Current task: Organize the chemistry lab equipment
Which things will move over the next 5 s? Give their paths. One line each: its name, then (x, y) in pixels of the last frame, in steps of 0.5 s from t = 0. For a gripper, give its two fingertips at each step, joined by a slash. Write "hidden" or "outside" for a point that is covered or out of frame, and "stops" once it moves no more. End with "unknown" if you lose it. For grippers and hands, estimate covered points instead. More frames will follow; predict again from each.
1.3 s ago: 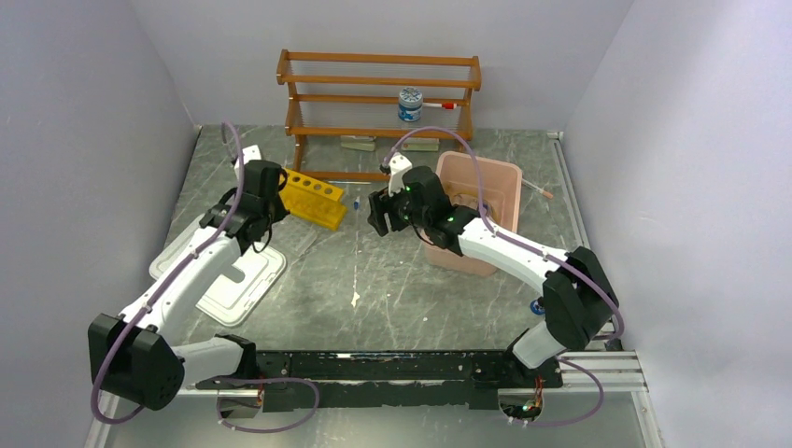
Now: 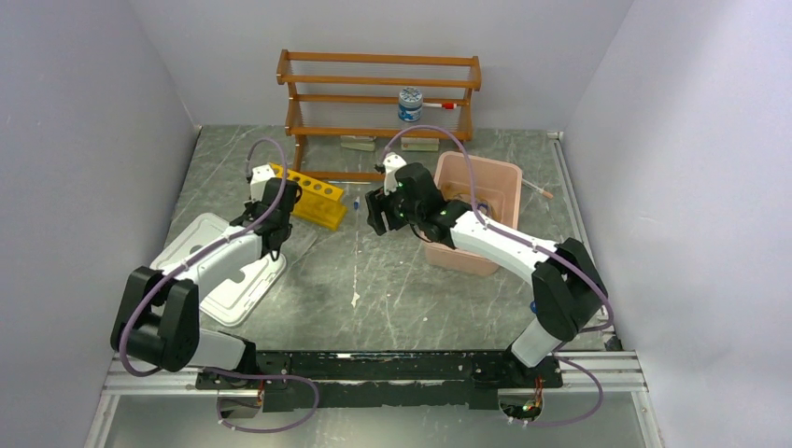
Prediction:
blue-capped test tube: (356, 215) (356, 215) (356, 215) (356, 215) (356, 215) (356, 215) (356, 207) (355, 197) (351, 194) hidden hidden
robot's left gripper: (267, 221)/(270, 220) (265, 222)/(268, 221) (262, 223)/(269, 220) (255, 201)/(278, 190) (272, 174)/(298, 165) (274, 173)/(301, 164) (277, 177)/(304, 167) (316, 177)/(335, 166) (339, 188)/(348, 180) (341, 192)/(343, 189) (322, 189)/(322, 189)
robot's right gripper: (369, 220)/(389, 208) (368, 220)/(388, 209) (367, 220)/(387, 208) (366, 218)/(386, 207) (357, 212)/(376, 207) (354, 222)/(367, 219) (359, 218)/(360, 218) (363, 204)/(364, 204) (351, 204)/(352, 203) (351, 204)/(352, 203) (349, 205)/(365, 194)

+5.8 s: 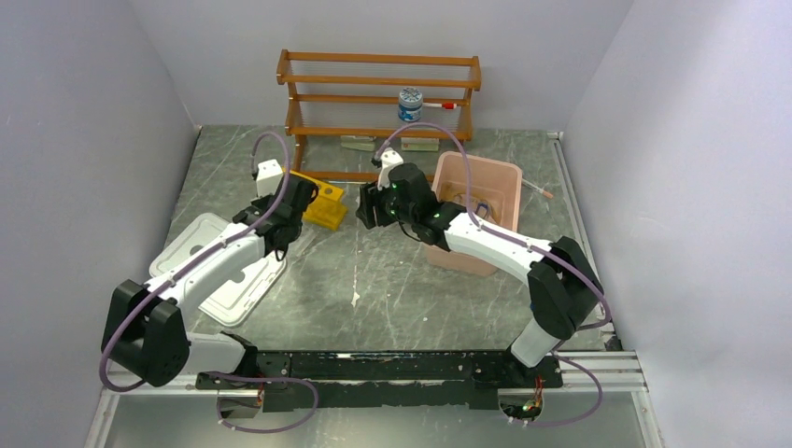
robot's left gripper: (276, 218)/(278, 218) (273, 213)/(274, 213) (268, 218)/(269, 217) (268, 223)/(269, 223) (269, 223)/(270, 222) (269, 222)/(270, 221) (269, 222)/(270, 221) (269, 221)/(270, 221) (253, 217)/(276, 205) (272, 180)/(299, 169) (317, 176)/(337, 170)
robot's right gripper: (358, 212)/(375, 205) (360, 217)/(377, 210) (360, 219)/(377, 212) (360, 220)/(377, 214) (361, 222)/(378, 216) (362, 222)/(379, 216) (365, 222)/(382, 216) (367, 220)/(384, 215) (367, 220)/(384, 214) (364, 202)/(381, 198) (368, 190)/(386, 187)

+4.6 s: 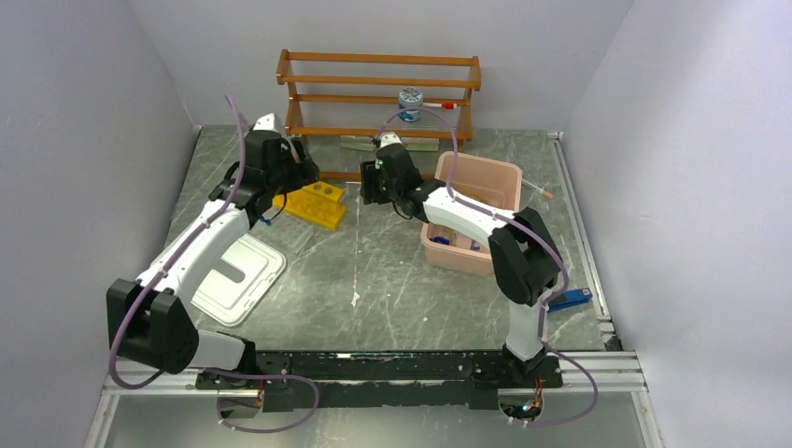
clear glass test tube: (360, 184) (360, 184) (360, 184) (360, 184) hidden hidden hidden hidden (368, 214) (376, 233) (374, 233)
robot's left gripper: (291, 178)/(317, 169) (321, 178)/(340, 172) (325, 179)/(345, 174) (325, 178)/(345, 173) (322, 183)/(342, 178) (321, 182)/(341, 177) (320, 184)/(340, 179) (317, 183)/(338, 178) (316, 187)/(337, 178) (327, 217)/(350, 204) (347, 240)/(371, 226)
robot's right gripper: (363, 192)/(381, 188) (372, 193)/(391, 190) (373, 192)/(395, 186) (366, 191)/(389, 183) (362, 201)/(378, 190) (366, 199)/(387, 187) (352, 202)/(364, 191) (359, 205)/(362, 201) (380, 232)/(384, 229) (378, 244)/(382, 243) (381, 248)/(386, 248)

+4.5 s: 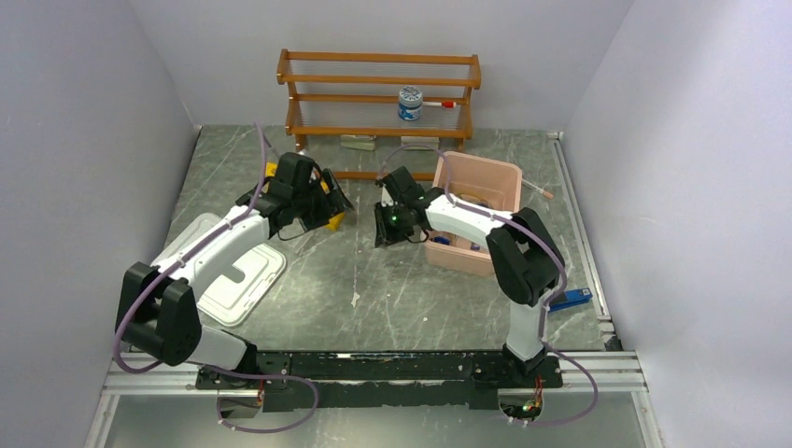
clear glass test tube: (376, 234) (374, 233) (372, 232) (370, 231) (370, 217) (370, 202) (371, 204) (371, 204) (371, 204) (375, 187) (370, 187)
robot's left gripper: (328, 220)/(351, 207) (349, 241)/(373, 228) (367, 235)/(379, 228) (374, 226)/(377, 225) (379, 199)/(382, 200) (379, 187)/(382, 188) (380, 185)/(383, 186) (381, 184)/(384, 185) (380, 184)/(384, 186) (350, 148)/(367, 155) (360, 154)/(376, 155)
robot's right gripper: (378, 245)/(383, 244) (381, 248)/(386, 248) (376, 248)/(380, 248) (367, 243)/(385, 242) (372, 193)/(389, 192) (366, 177)/(378, 176) (373, 155)/(387, 155) (367, 161)/(379, 159) (365, 166)/(369, 165) (368, 164)/(373, 161) (365, 171)/(369, 168)

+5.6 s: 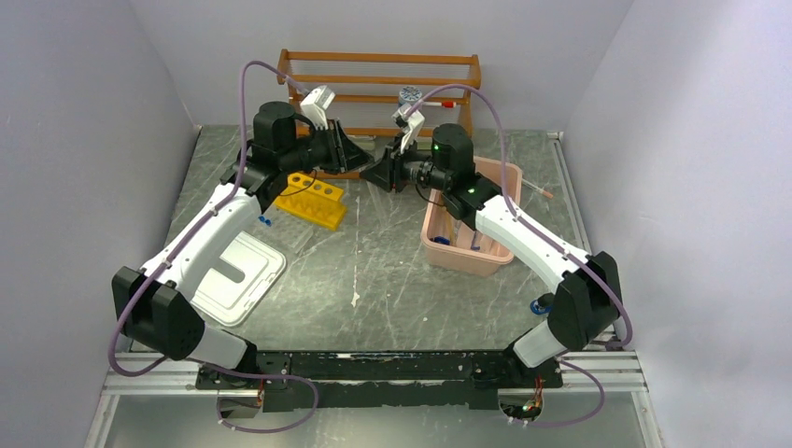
clear glass test tube: (366, 183) (342, 170) (301, 160) hidden hidden hidden hidden hidden hidden (275, 177) (275, 177)
robot's left gripper: (369, 158)/(373, 159) (333, 140)/(339, 140) (273, 122)/(279, 121) (263, 124)/(269, 123) (259, 124)/(265, 123) (262, 139)/(267, 137) (262, 147)/(268, 146) (259, 149)/(265, 147) (254, 154)/(271, 150) (234, 129)/(269, 117) (210, 141)/(243, 124)
robot's right gripper: (361, 173)/(365, 170) (360, 166)/(377, 156) (370, 173)/(388, 165) (374, 174)/(391, 167) (375, 173)/(392, 168) (376, 175)/(392, 170) (379, 176)/(395, 172) (378, 177)/(394, 172) (378, 177)/(394, 173) (381, 175)/(398, 172) (308, 229)/(325, 219)

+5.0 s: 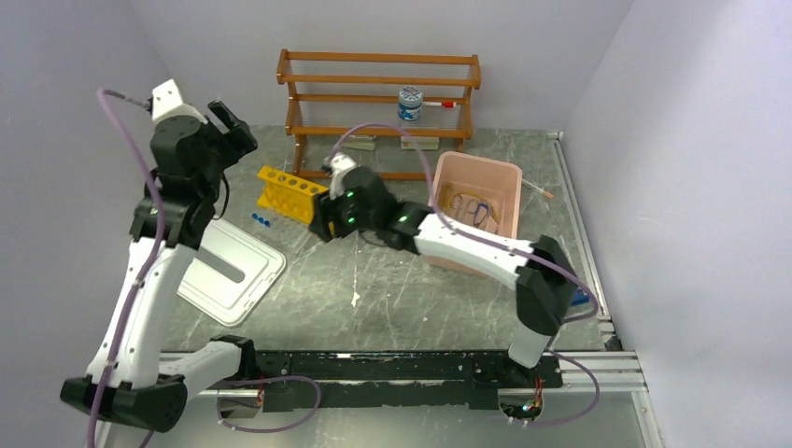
white plastic lid: (218, 269) (218, 269) (218, 269) (232, 276) (269, 294) (330, 301) (333, 300) (335, 300) (340, 303) (352, 311) (354, 302)
robot's left gripper: (211, 141)/(244, 123) (172, 152)/(205, 131) (183, 156)/(213, 138) (184, 162)/(214, 145) (196, 165)/(225, 149) (217, 177)/(244, 161) (233, 186)/(260, 170) (249, 236)/(271, 222) (273, 262)/(296, 250) (280, 259)/(302, 248) (292, 269)/(317, 258)
robot's right gripper: (310, 228)/(326, 218) (256, 289)/(269, 277) (249, 280)/(258, 272) (252, 290)/(262, 279) (313, 307)/(319, 294) (375, 305)/(380, 291) (354, 268)/(364, 252) (354, 267)/(360, 256) (352, 260)/(353, 259) (367, 270)/(368, 269) (372, 258)/(373, 257)

